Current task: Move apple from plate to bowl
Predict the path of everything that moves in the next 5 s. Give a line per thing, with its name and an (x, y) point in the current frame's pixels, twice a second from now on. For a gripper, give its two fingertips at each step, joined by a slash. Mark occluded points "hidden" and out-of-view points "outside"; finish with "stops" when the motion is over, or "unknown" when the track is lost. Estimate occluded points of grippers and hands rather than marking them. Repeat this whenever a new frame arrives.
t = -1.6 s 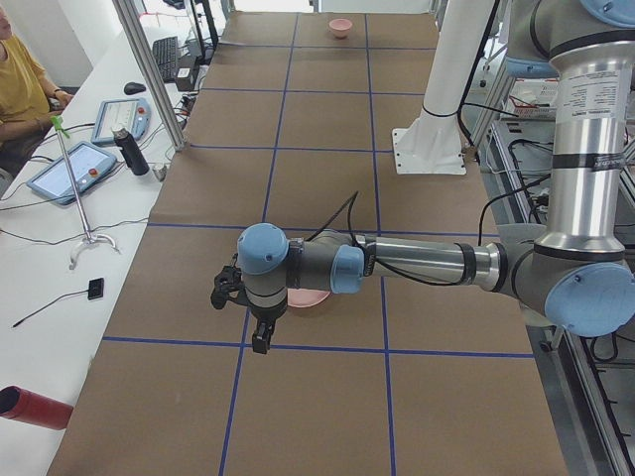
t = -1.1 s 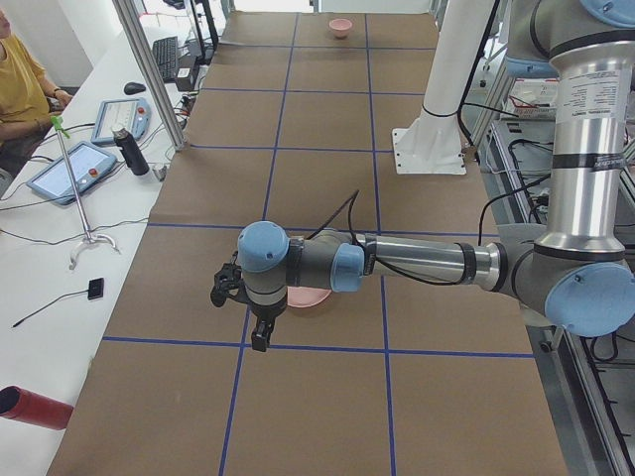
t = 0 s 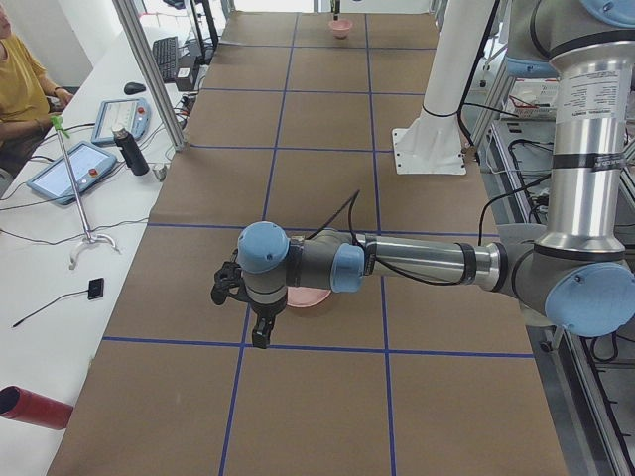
small pink bowl: (340, 28) (340, 28) (340, 28) (340, 28) (336, 27) (331, 27) (317, 28) (295, 35) (292, 69) (288, 103) (298, 123)
robot's right gripper: (332, 25)/(329, 18) (341, 29)/(339, 22) (341, 28)/(339, 22) (341, 27)/(341, 25) (340, 26)/(340, 26) (332, 25)/(332, 24) (318, 22)/(318, 22) (298, 29)/(298, 29) (284, 55)/(285, 55) (293, 95)/(294, 95) (310, 123)/(310, 123)

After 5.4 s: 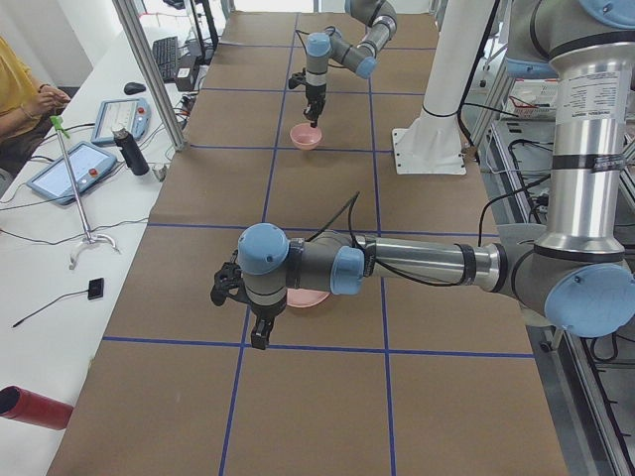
robot's left gripper: (264, 341)/(276, 306) (264, 341)/(276, 306) (264, 342)/(276, 306) (264, 341)/(276, 306) (252, 330)/(266, 296) (242, 321)/(260, 289) (245, 298)/(264, 269) (257, 280)/(273, 254) (278, 272)/(291, 248) (290, 273)/(302, 249) (299, 280)/(311, 257)
robot's right gripper: (313, 129)/(314, 129) (316, 133)/(316, 132) (319, 134)/(319, 134) (312, 132)/(318, 127) (286, 101)/(295, 94) (268, 58)/(273, 49) (282, 28)/(282, 19) (307, 13)/(303, 5) (314, 12)/(310, 4) stops

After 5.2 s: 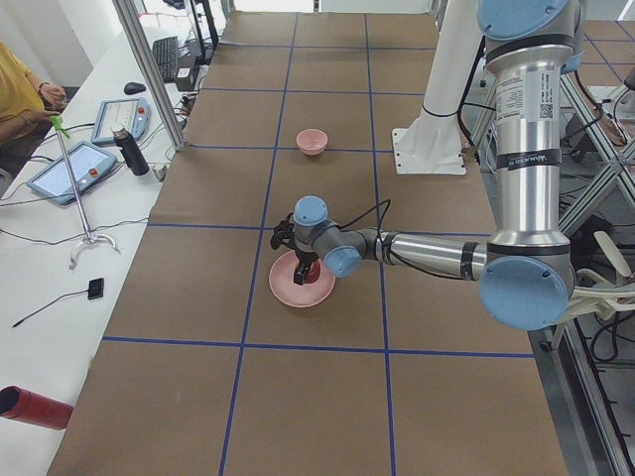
red and yellow apple: (308, 270) (308, 263) (307, 239) (303, 184) (303, 150) (307, 142) (311, 135) stops
robot's left gripper: (302, 282)/(313, 259) (304, 282)/(314, 262) (301, 259)/(311, 240) (291, 197)/(299, 180) (307, 150)/(310, 136) (314, 139)/(315, 126) (312, 145)/(313, 132) (313, 146)/(314, 133) (312, 142)/(313, 127) (304, 152)/(309, 137) (274, 195)/(285, 177)

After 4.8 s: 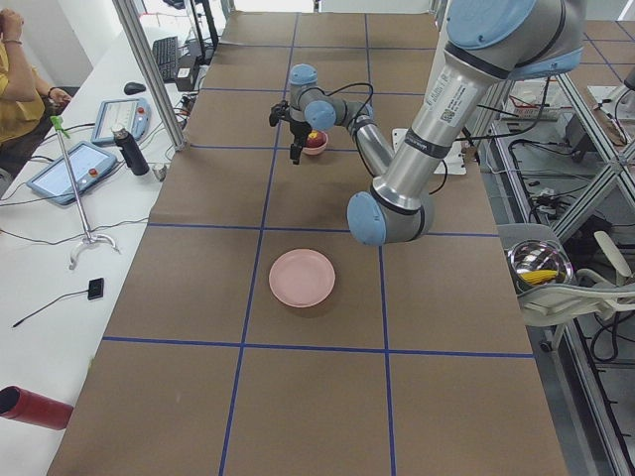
robot's left gripper: (288, 175)/(297, 159) (254, 235)/(270, 215) (248, 313)/(268, 285) (267, 355)/(281, 320) (271, 353)/(281, 317) stops

